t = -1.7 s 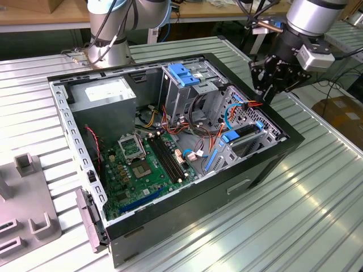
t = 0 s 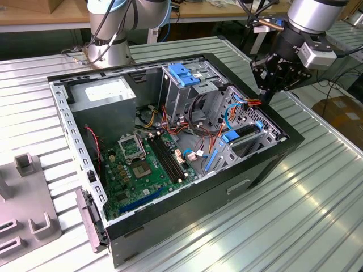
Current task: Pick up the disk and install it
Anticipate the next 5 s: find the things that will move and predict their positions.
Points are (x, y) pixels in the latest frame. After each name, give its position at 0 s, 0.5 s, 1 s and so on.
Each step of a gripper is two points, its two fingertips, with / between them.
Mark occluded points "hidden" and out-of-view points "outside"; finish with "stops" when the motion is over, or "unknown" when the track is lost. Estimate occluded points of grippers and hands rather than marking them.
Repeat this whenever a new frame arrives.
multicoloured power cable with black plug: (251, 103) (250, 103) (250, 103) (250, 103) (250, 103) (248, 104) (247, 105) stops
gripper: (262, 99)/(266, 99) (261, 100)/(264, 100) (260, 100)/(263, 101) (260, 100)/(263, 101) (260, 101)/(263, 101) (256, 102)/(259, 103) (255, 103)/(258, 104) stops

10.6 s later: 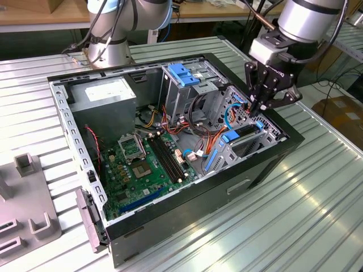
gripper: (254, 110)/(256, 112) (255, 112)/(258, 115) (256, 114)/(258, 116) (255, 115)/(257, 117) (251, 115)/(253, 117) (251, 121)/(254, 123) stops

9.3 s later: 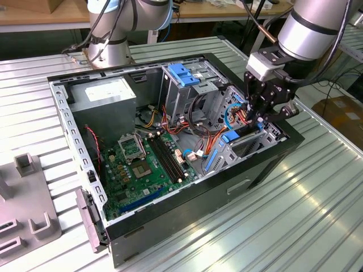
gripper: (250, 119)/(254, 123) (250, 118)/(255, 122) (253, 120)/(253, 120) (253, 120)/(253, 120) (253, 120)/(253, 120) (253, 120)/(253, 120) (254, 117)/(254, 117) (257, 114)/(257, 114) (257, 111)/(257, 111) (257, 108)/(257, 108) (255, 106)/(255, 106)

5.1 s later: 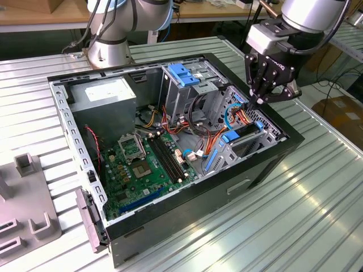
gripper: (253, 106)/(253, 106) (248, 103)/(248, 103) (245, 100)/(245, 100) (244, 99)/(246, 101) (243, 99)/(247, 104) (242, 101)/(250, 107) (241, 102)/(249, 109) (244, 106)/(245, 107) (245, 107)/(245, 107) (244, 107)/(247, 109) (243, 107)/(250, 112)

